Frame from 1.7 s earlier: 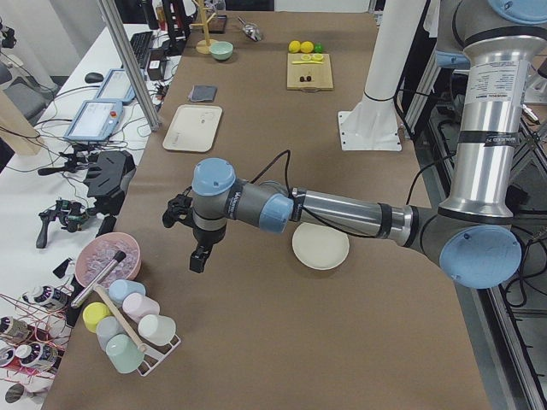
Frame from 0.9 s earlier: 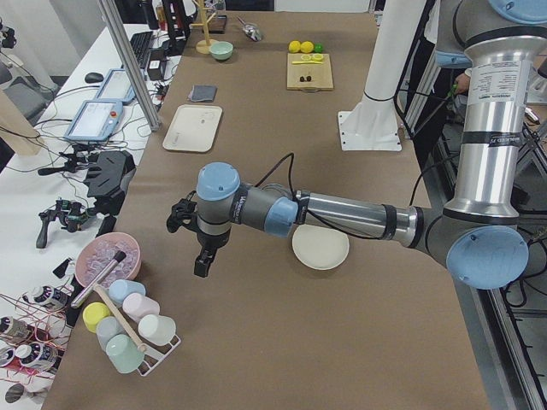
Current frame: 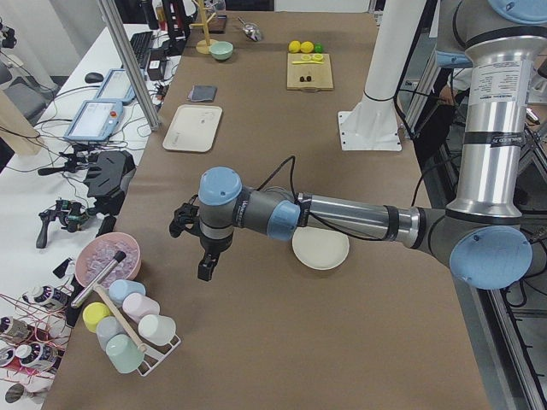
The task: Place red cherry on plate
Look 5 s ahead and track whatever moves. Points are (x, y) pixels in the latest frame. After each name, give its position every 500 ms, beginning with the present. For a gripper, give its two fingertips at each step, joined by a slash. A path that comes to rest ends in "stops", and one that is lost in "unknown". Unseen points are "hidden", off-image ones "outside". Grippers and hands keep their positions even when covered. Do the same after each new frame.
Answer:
robot's left gripper: (208, 277)/(221, 250) (207, 276)/(220, 249) (209, 277)/(222, 251) (215, 282)/(228, 255) (223, 288)/(234, 260) (248, 270)/(258, 242) (282, 268)/(288, 241) (300, 267)/(305, 242) (307, 271)/(313, 247) (311, 274)/(316, 253) (312, 272)/(315, 261)

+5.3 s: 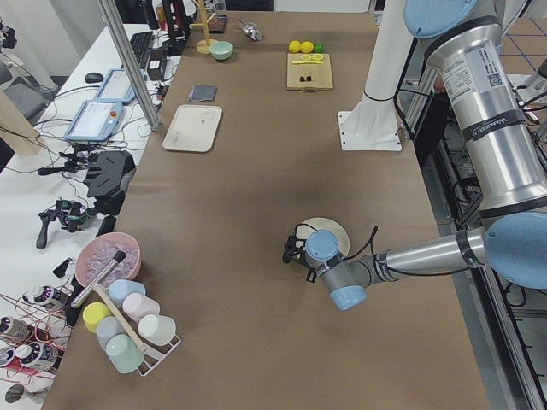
round cream plate: (321, 241) (307, 227) (275, 188) (252, 144) (258, 126) (267, 127) (274, 127) stops
robot's left gripper: (314, 268)/(314, 266) (307, 256)/(308, 255) (265, 218)/(265, 217) (244, 163)/(244, 162) (262, 140)/(262, 139) (276, 142)/(276, 141) (276, 144)/(276, 141) (259, 151)/(259, 133) (243, 158)/(245, 140) (236, 169)/(241, 151) (236, 172)/(241, 154)
robot's right gripper: outside outside outside outside outside outside outside (263, 8)/(266, 1) (268, 35)/(271, 29) (286, 65)/(287, 57) (303, 79)/(302, 70)

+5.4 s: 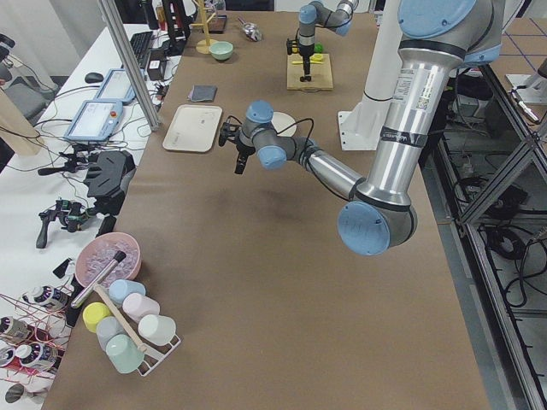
pair of dark red cherries: (305, 79) (303, 77) (301, 75) (297, 75) (284, 89) (272, 102) (275, 116) (279, 125) stops
robot's left gripper: (237, 173)/(242, 155) (238, 173)/(242, 155) (237, 172)/(242, 154) (237, 172)/(242, 154) (237, 178)/(242, 159) (238, 187)/(242, 168) (239, 193)/(243, 174) (240, 196)/(243, 177) (240, 197)/(243, 178) (239, 206)/(244, 187) (233, 221)/(243, 201)
robot's right gripper: (306, 79)/(305, 69) (308, 77)/(307, 72) (306, 72)/(306, 72) (300, 69)/(300, 69) (286, 79)/(286, 78) (275, 98)/(275, 98) (278, 114)/(278, 114) (280, 120)/(280, 119) (280, 123)/(281, 115) (262, 102)/(265, 94) (239, 65)/(239, 57)

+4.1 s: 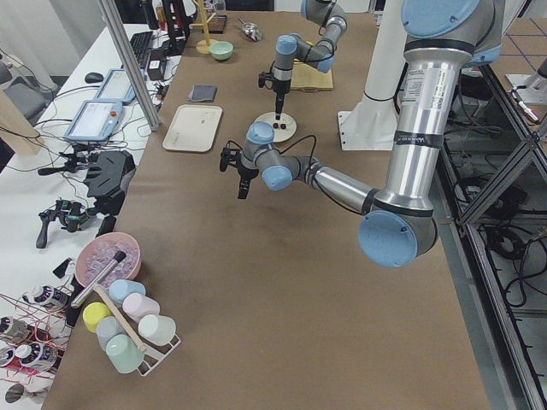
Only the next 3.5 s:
robot's left gripper: (240, 198)/(243, 179) (238, 210)/(244, 190) (231, 227)/(241, 206) (228, 249)/(240, 226) (227, 268)/(239, 243) (226, 279)/(239, 250) (231, 284)/(243, 255) (233, 288)/(244, 258)
robot's right gripper: (278, 120)/(279, 111) (253, 91)/(256, 84) (239, 56)/(239, 48) (254, 24)/(252, 18) (266, 8)/(264, 1) (273, 6)/outside (274, 5)/outside (268, 2)/outside

